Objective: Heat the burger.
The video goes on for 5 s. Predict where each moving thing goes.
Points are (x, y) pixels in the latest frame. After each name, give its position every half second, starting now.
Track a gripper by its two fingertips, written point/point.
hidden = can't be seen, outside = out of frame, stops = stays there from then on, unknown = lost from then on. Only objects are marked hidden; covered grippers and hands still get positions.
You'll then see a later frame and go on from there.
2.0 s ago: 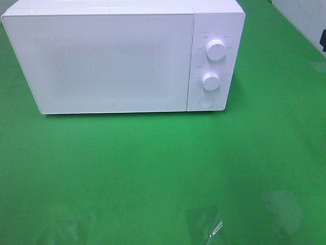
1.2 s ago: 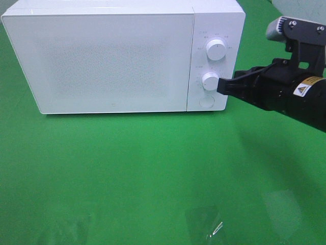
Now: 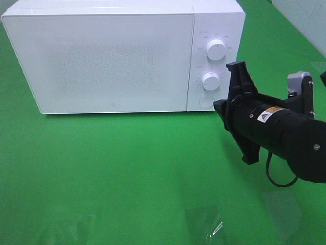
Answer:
white microwave door: (105, 63) (105, 63) (105, 63) (105, 63) (105, 63) (105, 63) (105, 63) (105, 63) (100, 78) (76, 101) (60, 113)
right gripper: (215, 106)/(218, 103) (213, 118)/(216, 114) (213, 107)/(215, 103) (211, 103)/(213, 99) (207, 102)/(209, 99) stops

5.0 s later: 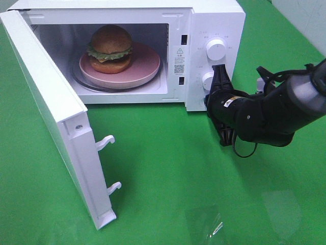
right gripper: (206, 103)/(208, 99) (208, 115)/(210, 111) (198, 117)/(202, 112) (201, 132)/(207, 128) (216, 141)/(224, 139) (227, 131)/(235, 129) (224, 120)/(233, 118) (209, 110)/(221, 108) (181, 100)/(192, 100) (151, 94)/(160, 94) (136, 97)/(145, 97)

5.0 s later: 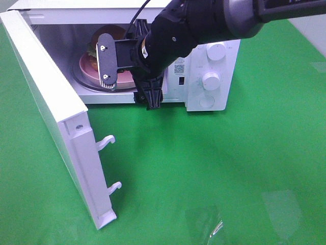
pink plate: (120, 65) (120, 65) (120, 65) (120, 65) (120, 67) (122, 71) (121, 75) (122, 77) (126, 80) (129, 84) (140, 92)
burger with lettuce and cheese: (111, 49) (111, 49) (111, 49) (111, 49) (111, 51) (112, 56) (108, 61) (106, 64) (108, 67) (111, 71) (121, 79)
right gripper: (136, 97)/(145, 97) (126, 72)/(126, 97) (126, 72)/(125, 97) (125, 76)/(123, 95) (125, 81)/(124, 92) (127, 84)/(127, 92) (131, 86)/(132, 93) (139, 86)/(141, 92) (146, 88)/(149, 94) (153, 92)/(156, 99) (167, 100)/(170, 106)

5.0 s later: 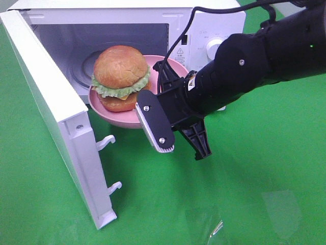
pink plate: (140, 92) (164, 100) (193, 99) (223, 97) (270, 94) (317, 103) hidden hidden hidden hidden hidden
burger with lettuce and cheese: (121, 79) (145, 83) (173, 79) (203, 74) (244, 67) hidden hidden hidden hidden hidden hidden
right gripper: (167, 100)/(170, 106) (195, 106)/(198, 113) (225, 106)/(228, 114) (255, 104)/(258, 112) (294, 102)/(296, 110) (321, 117)/(321, 125) (325, 132)/(325, 140) (325, 146)/(325, 154) (325, 160)/(325, 168) (325, 167)/(325, 174) (325, 172)/(325, 180)

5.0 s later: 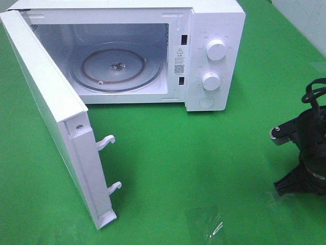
right gripper: (325, 172)/(325, 180) (325, 161)/(318, 177) outside outside outside outside outside outside outside outside outside

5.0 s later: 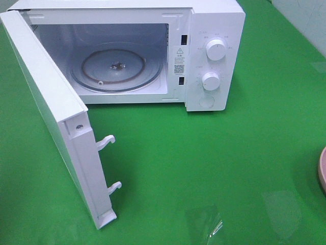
white microwave door: (60, 113) (60, 113) (60, 113) (60, 113) (60, 113) (71, 106) (92, 87) (100, 74) (105, 65) stops
left gripper: outside outside outside (1, 119)/(0, 87) (26, 120)/(28, 88) (43, 119)/(41, 91) (71, 109)/(67, 83) (104, 92)/(96, 69) (129, 77)/(118, 57) (162, 83)/(148, 62) (173, 81)/(155, 64)

